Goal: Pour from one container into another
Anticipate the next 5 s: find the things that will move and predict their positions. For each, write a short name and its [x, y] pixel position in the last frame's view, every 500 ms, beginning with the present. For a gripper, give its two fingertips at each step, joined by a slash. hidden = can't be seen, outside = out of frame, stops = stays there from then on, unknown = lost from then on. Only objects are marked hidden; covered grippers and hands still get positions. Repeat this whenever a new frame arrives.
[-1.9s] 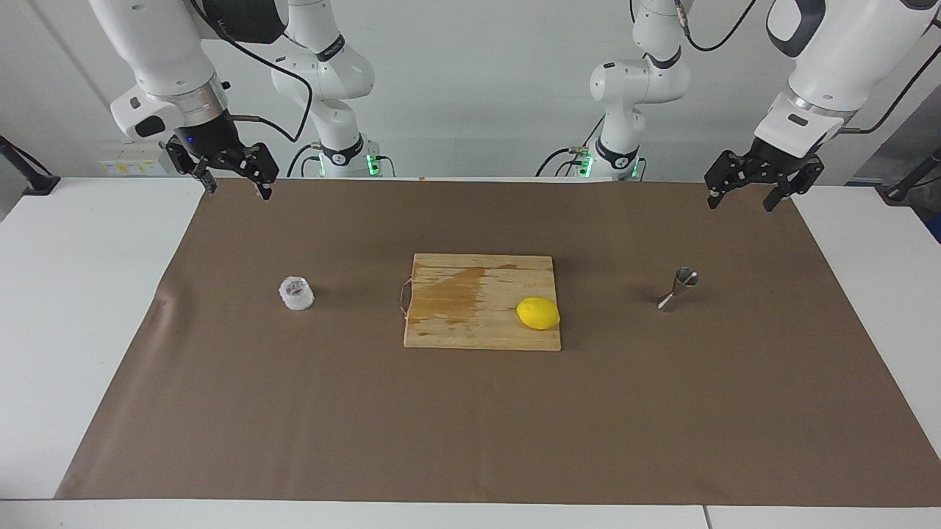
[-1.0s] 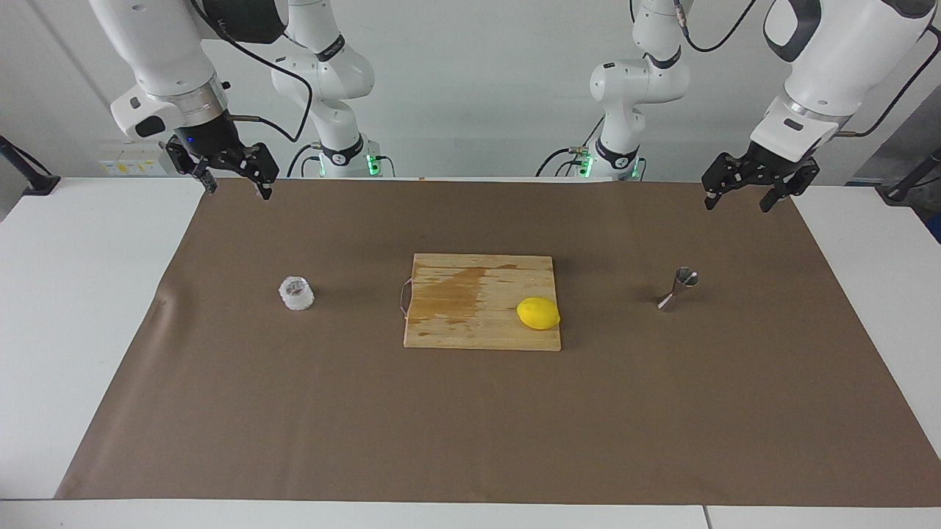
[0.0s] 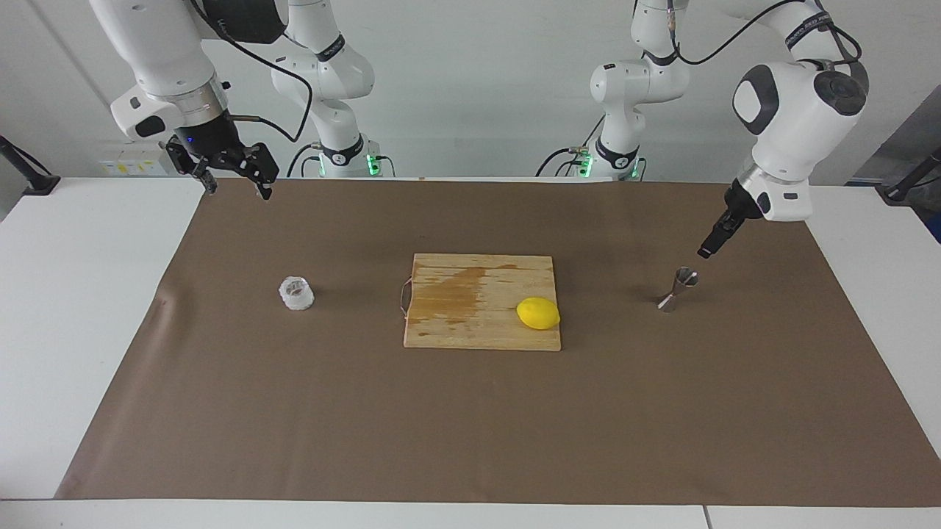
metal jigger: [678, 289] [678, 289] [678, 289] [678, 289] [678, 289] [678, 289] [678, 289] [676, 291] [676, 294] [674, 286] [655, 279]
robot's left gripper: [707, 254]/[726, 228] [697, 284]/[704, 253] [693, 292]/[696, 261] [690, 299]/[691, 269] [689, 301]/[690, 270] [687, 301]/[686, 273] [687, 300]/[686, 275] [686, 298]/[685, 279] [685, 296]/[685, 283] [686, 291]/[686, 277] [637, 277]/[637, 262]

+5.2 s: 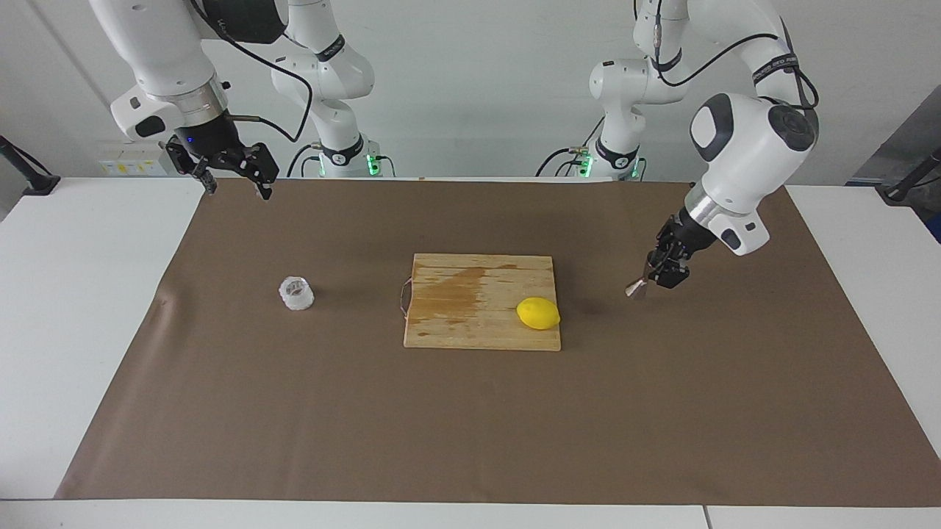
metal jigger: [647, 276] [533, 254] [495, 253] [463, 268] [456, 272] [457, 275] stops
robot's left gripper: [608, 271]/[609, 256] [535, 253]/[537, 239] [497, 252]/[500, 237] [464, 272]/[466, 258] [456, 276]/[458, 262] [455, 282]/[457, 268] [457, 284]/[459, 270] [457, 286]/[459, 272] [457, 292]/[461, 259] [475, 274]/[484, 241] [525, 270]/[543, 238]
robot's right gripper: [215, 189]/[266, 195] [215, 189]/[266, 195] [215, 189]/[266, 195] [215, 189]/[266, 195] [215, 189]/[266, 195] [215, 189]/[266, 195] [215, 189]/[266, 195] [215, 189]/[266, 195] [216, 188]/[267, 193] [216, 201]/[270, 199] [235, 241]/[282, 222]

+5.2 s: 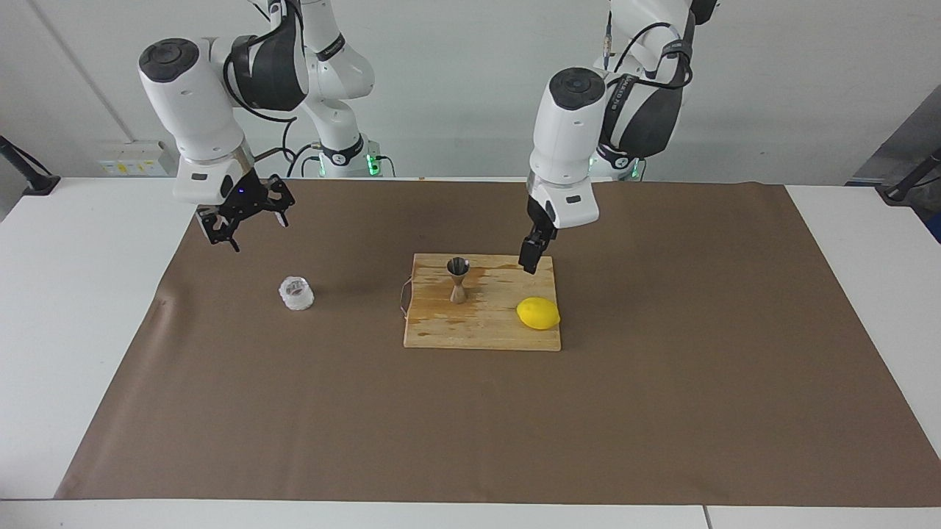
small translucent white cup: [296, 294] [296, 294] [296, 294] [296, 294] [296, 294] [296, 294] [296, 294] [297, 294] [298, 294] [300, 294] [317, 296]
robot's left gripper: [544, 272]/[565, 241] [609, 254]/[639, 230] [662, 246]/[705, 234] [697, 236]/[747, 237] [708, 218]/[760, 221] [707, 217]/[759, 220] [708, 213]/[759, 213] stops
robot's right gripper: [241, 255]/[281, 229] [254, 293]/[276, 258] [280, 306]/[292, 273] [283, 304]/[292, 272] [291, 311]/[301, 280] [293, 313]/[303, 283] [294, 312]/[303, 290] [296, 312]/[303, 292] [298, 314]/[307, 290] [301, 312]/[308, 294] [316, 314]/[324, 296]

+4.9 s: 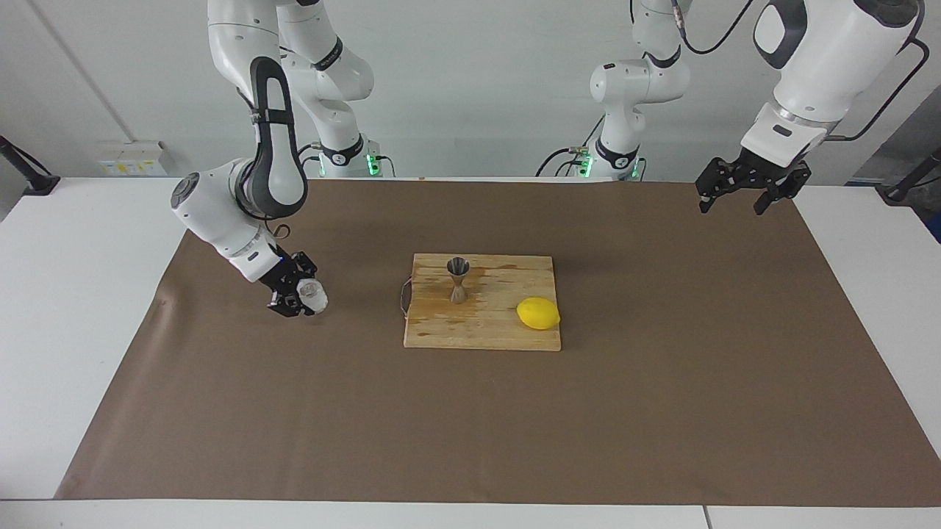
small translucent white cup: [310, 297] [339, 294] [372, 283] [403, 272] [418, 267] [423, 266] [435, 265] stops
robot's right gripper: [311, 314]/[319, 296] [337, 314]/[345, 295] [372, 305]/[379, 284] [400, 294]/[404, 273] [414, 289]/[417, 269] [424, 287]/[426, 267] [431, 286]/[432, 267] [427, 285]/[429, 266] stops

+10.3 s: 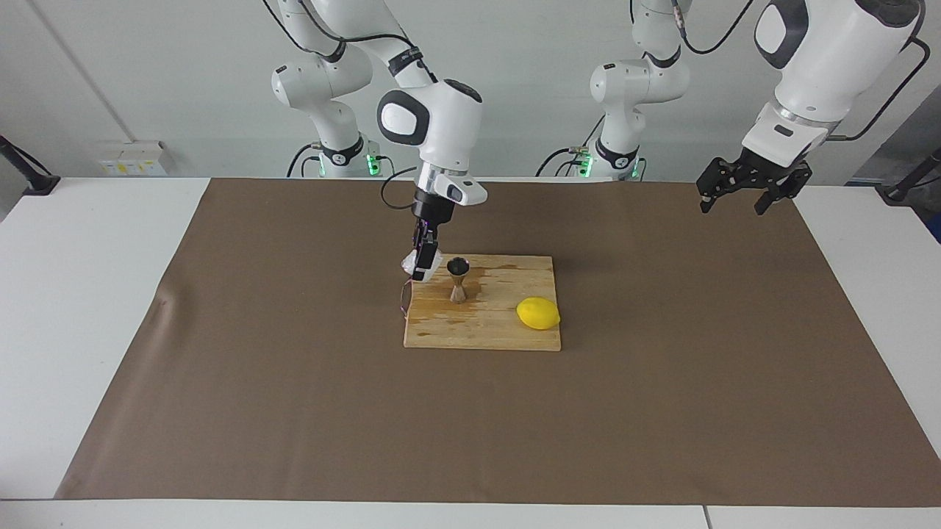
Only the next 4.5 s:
small translucent white cup: [421, 263] [383, 270] [339, 277] [317, 283] [324, 294] stops
robot's right gripper: [416, 281]/[415, 269] [381, 291]/[384, 275] [334, 300]/[337, 281] [316, 303]/[319, 285] [327, 313]/[331, 295] [323, 319]/[330, 287] [313, 297]/[320, 264] [275, 288]/[297, 254] [235, 259]/[284, 236] [233, 200]/[288, 201]

